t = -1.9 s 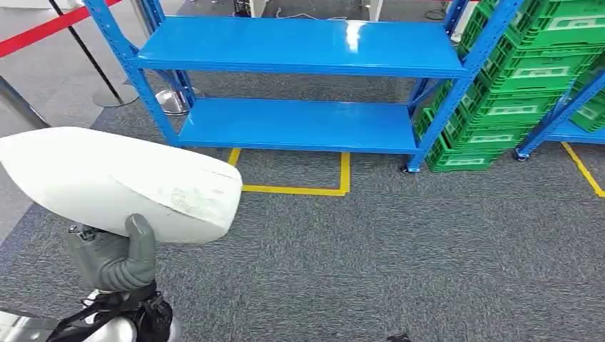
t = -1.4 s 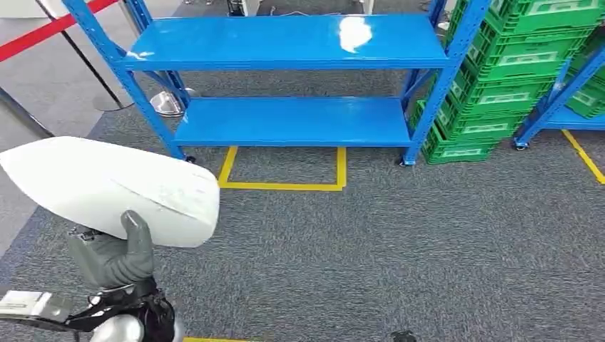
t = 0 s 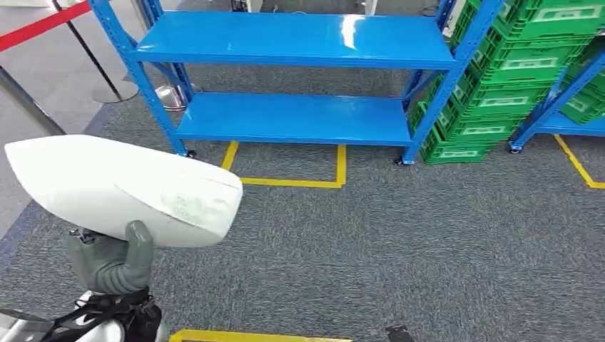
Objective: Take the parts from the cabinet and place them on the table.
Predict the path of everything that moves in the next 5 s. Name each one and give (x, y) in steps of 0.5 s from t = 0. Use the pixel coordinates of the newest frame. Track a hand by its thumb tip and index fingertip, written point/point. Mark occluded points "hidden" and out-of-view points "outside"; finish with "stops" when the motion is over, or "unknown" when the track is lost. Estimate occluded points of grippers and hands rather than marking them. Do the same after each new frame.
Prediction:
white side mirror cover: (125, 190) (122, 191) (120, 191) (118, 191) (116, 192) (116, 191) (114, 192) (112, 192) (115, 188) (117, 185) (118, 184)
left robot hand: (136, 224)/(84, 184) (132, 225)/(79, 185) (129, 226)/(77, 185) (125, 227)/(73, 187) (121, 227)/(70, 188) (120, 226)/(70, 187) (117, 227)/(66, 188) (113, 228)/(63, 189) (113, 225)/(64, 185) (115, 221)/(66, 181) (116, 220)/(67, 180)

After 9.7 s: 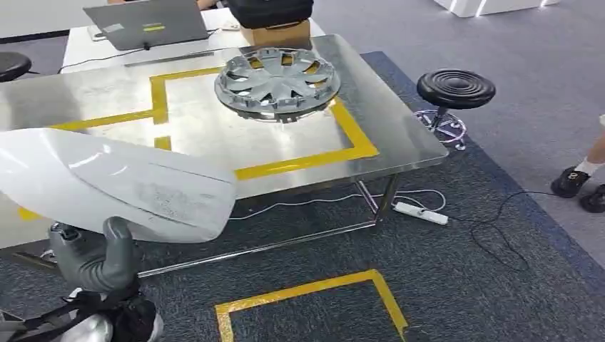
white side mirror cover: (115, 185) (115, 185) (119, 185) (136, 186) (147, 188) (155, 186) (151, 185) (144, 184) (137, 182) (131, 180) (130, 181)
left robot hand: (115, 220)/(66, 180) (116, 219)/(68, 179) (120, 216)/(74, 178) (135, 212)/(94, 175) (143, 212)/(104, 175) (151, 216)/(110, 176) (148, 216)/(106, 175) (142, 215)/(99, 175) (136, 214)/(93, 174) (131, 211)/(88, 172) (130, 212)/(86, 173)

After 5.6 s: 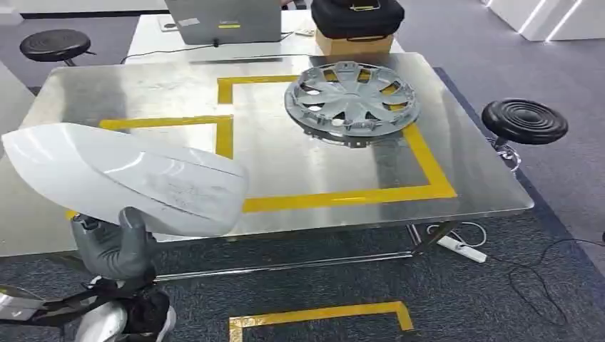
white side mirror cover: (126, 179) (131, 180) (137, 182) (143, 184) (189, 179) (203, 137) (230, 133) (194, 158) (178, 172) (180, 175) (185, 177)
left robot hand: (130, 211)/(85, 172) (133, 209)/(91, 173) (137, 208)/(98, 173) (141, 207)/(104, 174) (196, 194)/(161, 164) (218, 154)/(186, 137) (253, 142)/(250, 126) (216, 161)/(210, 146) (202, 174)/(198, 160) (205, 178)/(202, 165) (210, 181)/(207, 168)

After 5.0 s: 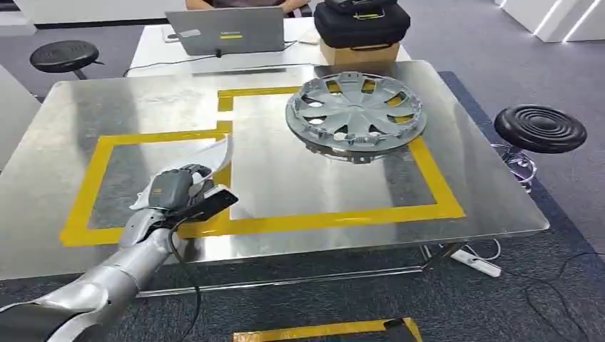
white side mirror cover: (185, 177) (174, 182) (167, 174) (181, 177) (176, 184) (178, 182) (179, 179) (183, 179) (184, 180) (184, 173) (185, 163)
left robot hand: (210, 181)/(207, 168) (202, 194)/(204, 165) (196, 192)/(194, 145) (180, 155)/(107, 105) (130, 178)/(71, 140) (95, 197)/(80, 142) (61, 216)/(89, 143) (11, 256)/(63, 152) (0, 272)/(47, 159) (0, 273)/(50, 160) (0, 272)/(57, 160)

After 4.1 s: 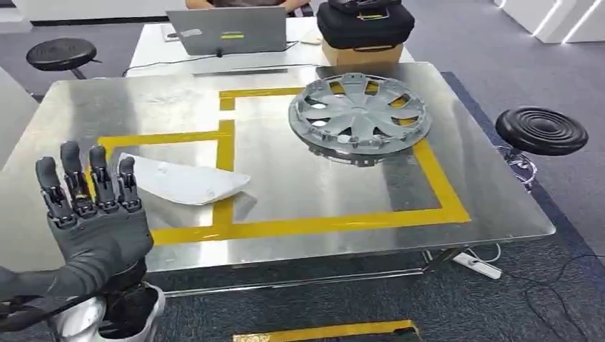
white side mirror cover: (183, 180) (184, 171) (185, 161) (185, 151) (190, 135) (200, 121) (195, 115) (206, 107) (194, 96) (202, 84) (210, 72)
left robot hand: (0, 273)/(45, 160) (0, 273)/(52, 160) (0, 272)/(58, 160) (0, 272)/(64, 160) (0, 269)/(68, 159) (0, 268)/(62, 158) (0, 269)/(60, 160) (0, 268)/(62, 161) (0, 272)/(68, 167) stops

